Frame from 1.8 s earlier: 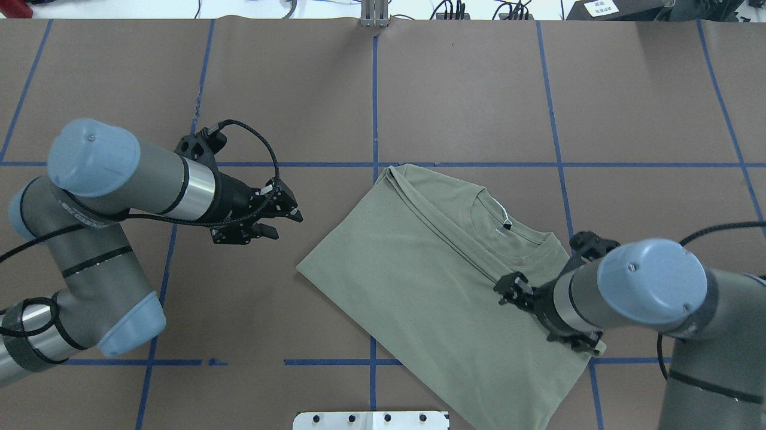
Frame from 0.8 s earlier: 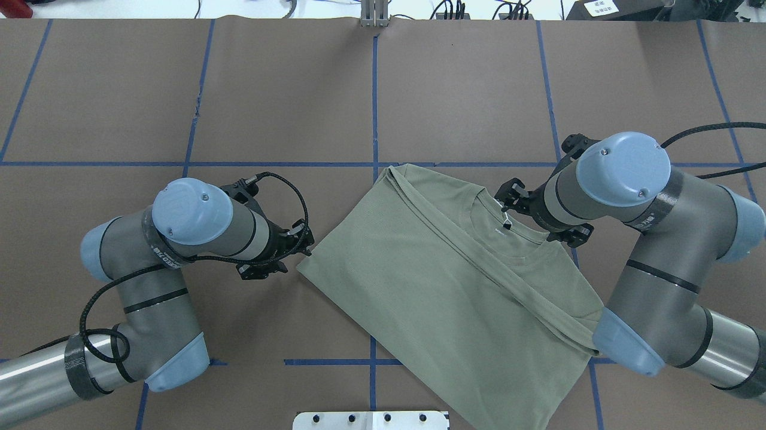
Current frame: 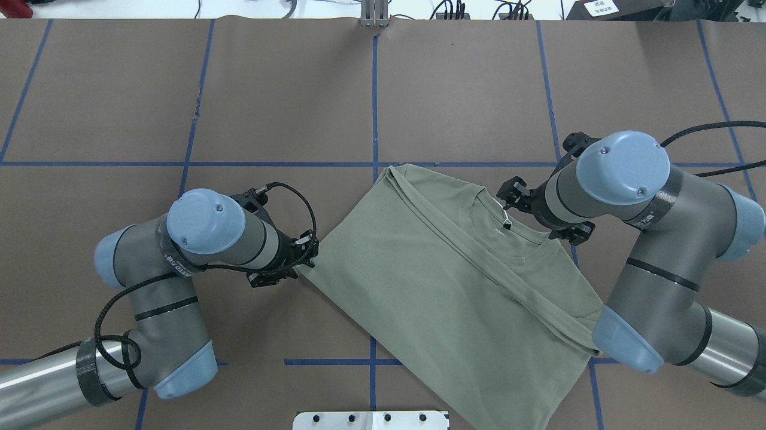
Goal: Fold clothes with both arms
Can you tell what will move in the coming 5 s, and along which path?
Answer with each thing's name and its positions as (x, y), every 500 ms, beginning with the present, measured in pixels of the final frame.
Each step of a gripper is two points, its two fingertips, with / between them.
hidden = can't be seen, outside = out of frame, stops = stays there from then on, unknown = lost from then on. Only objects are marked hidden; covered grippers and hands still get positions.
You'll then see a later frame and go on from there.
olive green T-shirt: (455, 293) (443, 283) (430, 270) (399, 225) (395, 211) stops
robot's left gripper: (296, 273)/(312, 262) (303, 266)/(304, 265) (286, 189)/(286, 188) (305, 100)/(306, 99) (314, 81)/(315, 80) (315, 83)/(323, 77) (296, 98)/(307, 90) stops
robot's right gripper: (508, 207)/(550, 233) (508, 206)/(550, 233) (506, 207)/(547, 233) (492, 204)/(534, 230) (475, 203)/(517, 229) (437, 213)/(479, 236) (419, 253)/(465, 264) (412, 279)/(458, 276) (423, 284)/(467, 276) (468, 278)/(512, 265) (501, 275)/(547, 260)

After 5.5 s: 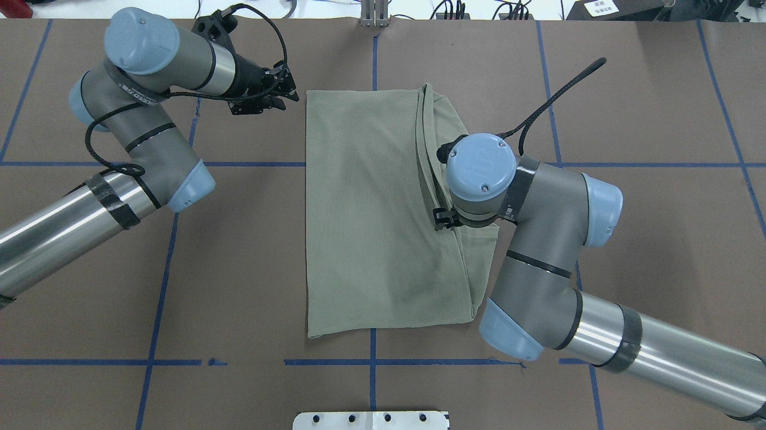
robot's right gripper: (453, 226)/(498, 215) (418, 199)/(460, 190) (454, 175)/(495, 165) (492, 157)/(534, 148) (456, 192)/(500, 206) (438, 236)/(476, 266) (447, 275)/(479, 303) (456, 284)/(485, 311) (462, 290)/(488, 314) (471, 303)/(472, 304) (466, 305)/(467, 306)

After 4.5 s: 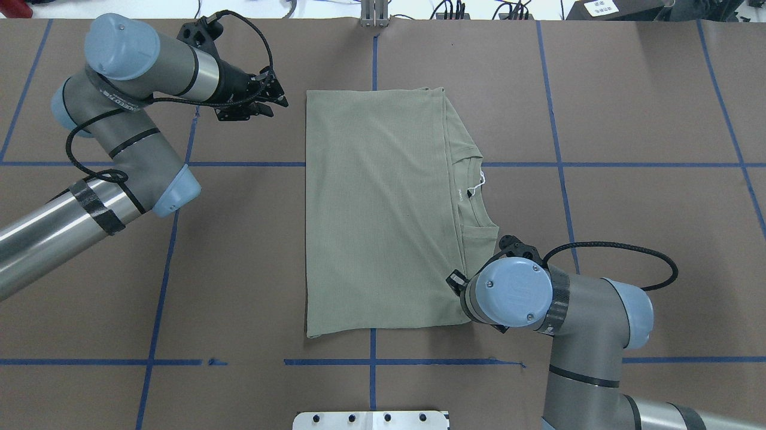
olive green T-shirt: (395, 210) (393, 210) (393, 210) (393, 210) (393, 210) (393, 210) (390, 217) (389, 229) (392, 229) (394, 210) (394, 201)
robot's left gripper: (272, 112)/(286, 103) (282, 121)/(295, 111) (306, 213)/(321, 201) (309, 312)/(326, 300) (302, 325)/(321, 313) (304, 327)/(320, 317) (312, 323)/(312, 323) (300, 328)/(300, 328) (306, 327)/(307, 326) (327, 208)/(328, 207) (310, 165)/(311, 164)
robot's right gripper: (471, 303)/(472, 304) (466, 305)/(467, 306) (464, 306)/(465, 307) (464, 306)/(465, 307) (464, 304)/(465, 305) (464, 303)/(465, 304) (464, 303)/(465, 304) (461, 320)/(462, 321) (475, 321)/(477, 322) (468, 225)/(469, 226) (459, 163)/(460, 164)

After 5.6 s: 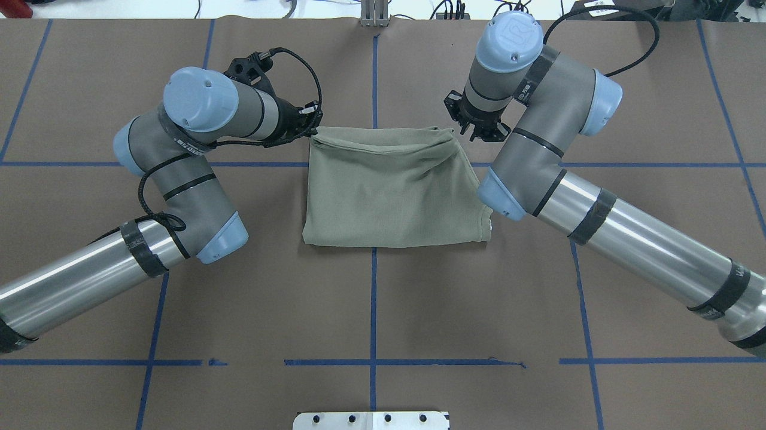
robot's left gripper: (311, 130)/(312, 130) (286, 115)/(299, 108) (237, 104)/(251, 101) (125, 100)/(141, 102) (15, 104)/(37, 112) outside outside outside outside outside outside
robot's right gripper: (467, 131)/(473, 135) (490, 88)/(525, 101) (567, 79)/(610, 89) (684, 101)/(729, 104) (765, 113)/outside (759, 129)/outside (746, 137)/outside (756, 150)/outside (763, 152)/outside stops

